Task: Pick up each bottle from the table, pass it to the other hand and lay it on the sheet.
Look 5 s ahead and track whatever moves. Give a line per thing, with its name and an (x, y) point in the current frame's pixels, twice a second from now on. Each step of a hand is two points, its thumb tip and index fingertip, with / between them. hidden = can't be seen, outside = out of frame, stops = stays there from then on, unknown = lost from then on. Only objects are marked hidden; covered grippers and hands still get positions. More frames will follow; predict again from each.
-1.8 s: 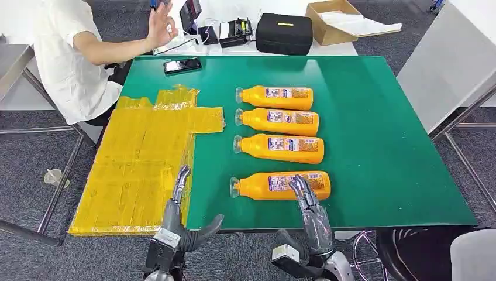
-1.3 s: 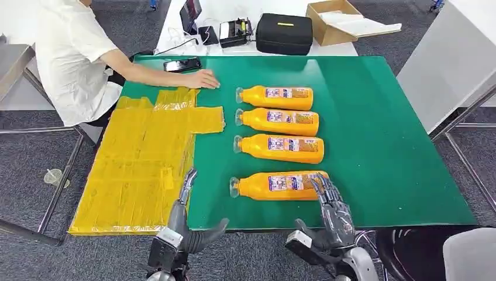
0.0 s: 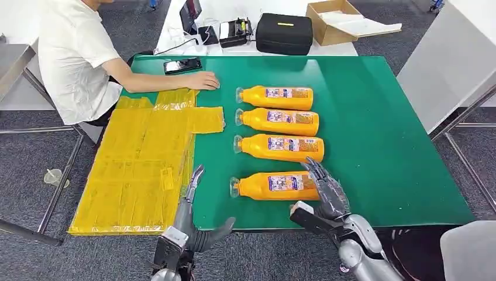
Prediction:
orange detergent bottle: (281, 186) (281, 186) (282, 184) (282, 183) (276, 182) (269, 181) (262, 180) (266, 175) (262, 176) (259, 172) (245, 172)
left robot hand: (233, 218)/(202, 166) (233, 218)/(202, 166) (236, 221)/(206, 168) (238, 223)/(209, 169) (239, 224)/(211, 169) (240, 224)/(213, 168) (241, 224)/(214, 168) (242, 222)/(218, 164) (225, 210)/(191, 162) (210, 201)/(170, 162) (216, 206)/(185, 165)
right robot hand: (295, 206)/(302, 162) (296, 208)/(301, 162) (297, 202)/(304, 160) (297, 195)/(306, 158) (293, 193)/(299, 159) (287, 192)/(291, 161) (281, 191)/(283, 162) (285, 185)/(289, 161) (283, 199)/(288, 169) (278, 206)/(286, 170) (264, 207)/(272, 170)

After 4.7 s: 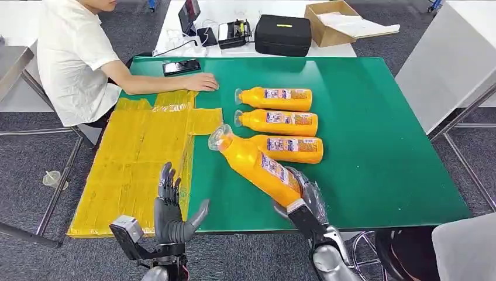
orange detergent bottle: (260, 167) (235, 175) (207, 182) (187, 184) (182, 181) (172, 177) (161, 175) (162, 183) (166, 179) (172, 171) (176, 170)
left robot hand: (208, 200)/(169, 163) (221, 210)/(195, 167) (218, 203)/(199, 162) (215, 193)/(195, 155) (211, 187)/(190, 157) (201, 181)/(184, 158) (189, 179)/(171, 159) (167, 197)/(166, 163) (173, 192)/(170, 161) (180, 185)/(177, 153) (188, 187)/(184, 155)
right robot hand: (275, 204)/(287, 168) (257, 209)/(263, 171) (237, 210)/(237, 171) (218, 212)/(218, 172) (208, 213)/(212, 172) (208, 217)/(217, 169) (235, 210)/(249, 166) (296, 189)/(321, 149) (300, 182)/(322, 142) (300, 181)/(321, 143) (294, 183)/(313, 142)
human hand on the right: outside outside outside outside outside outside outside (446, 171)/(425, 177) (442, 169)/(421, 176) (462, 167)/(443, 172) outside

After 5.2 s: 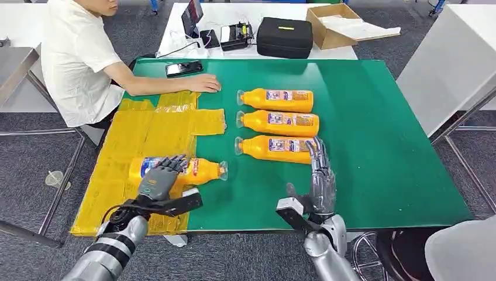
orange detergent bottle: (177, 171) (181, 173) (181, 173) (181, 173) (174, 150) (166, 121) (159, 98) stops
orange detergent bottle: (281, 148) (281, 148) (288, 157) (295, 167) (295, 164) (293, 159) (287, 157) (265, 167) (239, 171) (213, 179) (208, 178)
left robot hand: (191, 190)/(188, 158) (200, 211)/(207, 164) (218, 216)/(216, 168) (235, 221)/(226, 172) (238, 220)/(226, 171) (237, 217)/(225, 170) (234, 212)/(218, 166) (227, 196)/(193, 155) (229, 194)/(200, 158) (231, 186)/(202, 152) (227, 181)/(196, 155)
right robot hand: (289, 185)/(308, 142) (294, 183)/(313, 142) (298, 185)/(316, 145) (301, 186)/(319, 148) (302, 181)/(317, 147) (302, 174)/(314, 146) (297, 173)/(307, 147) (274, 193)/(281, 160) (253, 197)/(259, 161) (229, 207)/(232, 168) (227, 212)/(234, 170)
human hand on the left: (212, 78)/(222, 87) (212, 73)/(221, 82) (233, 103)/(235, 118) (253, 133)/(250, 153) (233, 123)/(229, 140) (203, 102)/(199, 114) (182, 85)/(181, 92) (203, 79)/(208, 85) (210, 79)/(216, 85) stops

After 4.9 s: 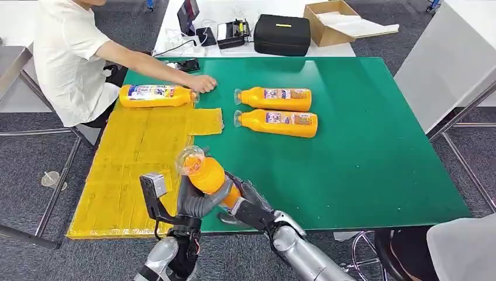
orange detergent bottle: (211, 179) (196, 176) (180, 173) (172, 171) (175, 173) (169, 172) (172, 166) (173, 177) stops
orange detergent bottle: (277, 123) (277, 123) (277, 123) (277, 123) (277, 123) (277, 123) (277, 123) (277, 123) (282, 127) (286, 156) (289, 169)
left robot hand: (230, 180)/(197, 155) (213, 185)/(192, 154) (195, 189)/(187, 152) (186, 191)/(186, 153) (191, 189)/(191, 157) (192, 187)/(192, 155) (198, 182)/(198, 152) (211, 193)/(212, 161) (227, 204)/(216, 155) (229, 204)/(221, 158) (231, 205)/(224, 160)
right robot hand: (219, 216)/(226, 172) (256, 197)/(270, 160) (292, 178)/(314, 148) (313, 165)/(335, 140) (310, 164)/(321, 135) (307, 166)/(317, 140) (306, 169)/(315, 144) (309, 169)/(319, 145) (272, 194)/(291, 152) (290, 186)/(299, 145) (296, 185)/(302, 146)
human hand on the left: (211, 78)/(216, 85) (211, 78)/(216, 85) (211, 78)/(216, 85) (211, 79)/(216, 85) (211, 79)/(216, 85) (211, 79)/(217, 86) (212, 80)/(218, 86) (225, 85)/(229, 93) (248, 127)/(246, 137) (250, 145)/(245, 159) (236, 149)/(230, 161)
human hand on the right: outside outside outside (459, 145)/(440, 150) (440, 152)/(419, 158) (446, 147)/(427, 153) (477, 134)/(460, 140) outside outside outside outside

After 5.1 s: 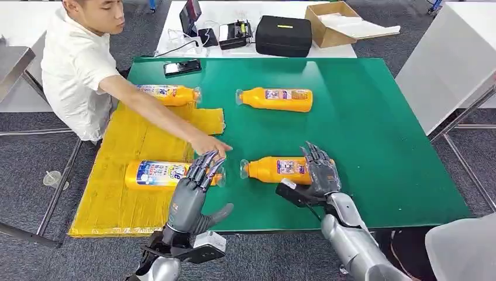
orange detergent bottle: (174, 175) (163, 140) (155, 120) (153, 115) stops
orange detergent bottle: (289, 170) (290, 162) (280, 161) (266, 171) (255, 167) (242, 167) (221, 173) (216, 172) (198, 168) (173, 170) (157, 181)
left robot hand: (232, 205)/(224, 160) (232, 205)/(225, 159) (236, 207)/(225, 159) (226, 194)/(194, 150) (231, 195)/(201, 156) (239, 198)/(211, 156) (239, 188)/(209, 145) (234, 182)/(205, 148) (216, 177)/(188, 147) (191, 183)/(174, 149) (174, 196)/(173, 161)
right robot hand: (295, 186)/(302, 147) (293, 176)/(300, 147) (290, 178)/(291, 150) (276, 192)/(280, 161) (263, 193)/(269, 158) (251, 195)/(257, 158) (236, 203)/(237, 164) (228, 206)/(231, 160) (233, 203)/(247, 154) (266, 190)/(285, 149) (300, 180)/(316, 144)
human hand on the left: (232, 148)/(226, 158) (196, 132)/(193, 142) (184, 108)/(177, 120) (204, 79)/(206, 86) (211, 74)/(216, 79) stops

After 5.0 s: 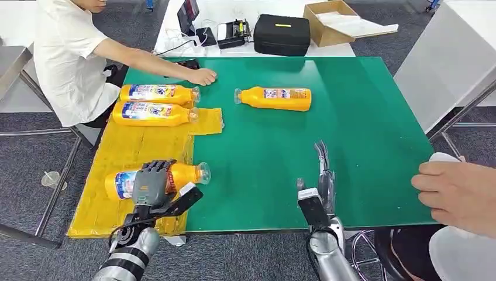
orange detergent bottle: (157, 181) (161, 174) (167, 172) (169, 173) (170, 173) (170, 173) (164, 161) (156, 147) (148, 132) stops
orange detergent bottle: (274, 99) (274, 99) (279, 101) (281, 100) (288, 132) (297, 152) (299, 155) (299, 155) (299, 155) (293, 153) (285, 161)
left robot hand: (174, 196)/(173, 161) (179, 188)/(181, 154) (191, 186)/(190, 156) (212, 205)/(204, 162) (224, 214)/(222, 171) (225, 214)/(229, 174) (225, 214)/(229, 175) (225, 215)/(229, 176) (225, 217)/(229, 177) (228, 215)/(226, 175) (238, 210)/(213, 158)
right robot hand: (300, 180)/(316, 144) (286, 179)/(316, 145) (288, 177)/(318, 141) (319, 171)/(337, 132) (327, 170)/(341, 137) (320, 170)/(331, 136) (314, 169)/(322, 136) (308, 168)/(315, 137) (301, 166)/(307, 138) (304, 171)/(302, 142) (285, 182)/(295, 153)
human hand on the left: (212, 74)/(216, 79) (213, 75)/(218, 80) (222, 78)/(225, 84) (247, 90)/(244, 100) (256, 128)/(250, 140) (261, 140)/(259, 155) (240, 130)/(238, 145) (213, 118)/(209, 132) (185, 105)/(181, 118) (214, 74)/(218, 80) (217, 76)/(221, 82)
human hand on the right: (460, 158)/(420, 169) (465, 162)/(442, 169) outside outside outside outside outside outside outside outside outside

